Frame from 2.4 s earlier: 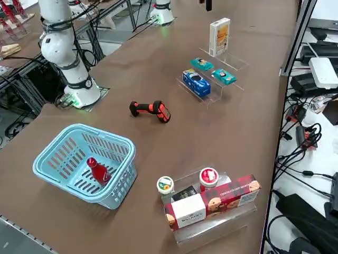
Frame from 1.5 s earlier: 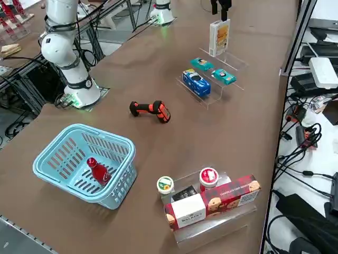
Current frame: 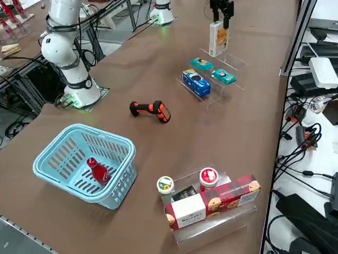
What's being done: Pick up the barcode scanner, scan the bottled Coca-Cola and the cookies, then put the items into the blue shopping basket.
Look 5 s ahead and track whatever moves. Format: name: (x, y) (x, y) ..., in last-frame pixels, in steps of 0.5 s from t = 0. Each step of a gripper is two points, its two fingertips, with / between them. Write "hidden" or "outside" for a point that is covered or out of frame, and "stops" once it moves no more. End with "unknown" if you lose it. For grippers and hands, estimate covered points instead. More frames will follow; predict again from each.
white and orange cookie box: (220, 37) (220, 37) (214, 31) (207, 25) (201, 19) (168, 40) (135, 61) (102, 83) (89, 103) (76, 124) (70, 140)
gripper: (227, 27)/(217, 21) (224, 30)/(219, 27) (224, 30)/(219, 27) (220, 23)/(216, 20) (205, 9)/(201, 5) (180, 21)/(175, 16) (140, 48)/(135, 41) (103, 76)/(98, 69) (75, 100)/(70, 93) (71, 123)/(66, 117) (71, 138)/(66, 131)

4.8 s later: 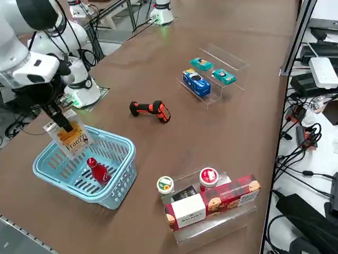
white and orange cookie box: (69, 134) (72, 146) (74, 157) (77, 163) (80, 166) stops
gripper: (69, 130)/(64, 123) (74, 146)/(69, 139) (76, 158)/(70, 151) (78, 163)/(73, 156) (82, 166)/(76, 156) (86, 166)/(74, 150) (81, 147)/(69, 131) (102, 110)/(88, 95) (142, 53)/(127, 40) (148, 22)/(139, 10) (148, 10)/outside

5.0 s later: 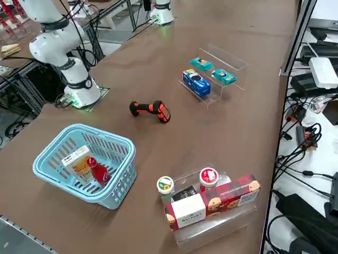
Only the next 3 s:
gripper: (148, 10)/outside (137, 2)/outside outside (135, 0)/outside (140, 6)/outside (149, 9)/outside outside

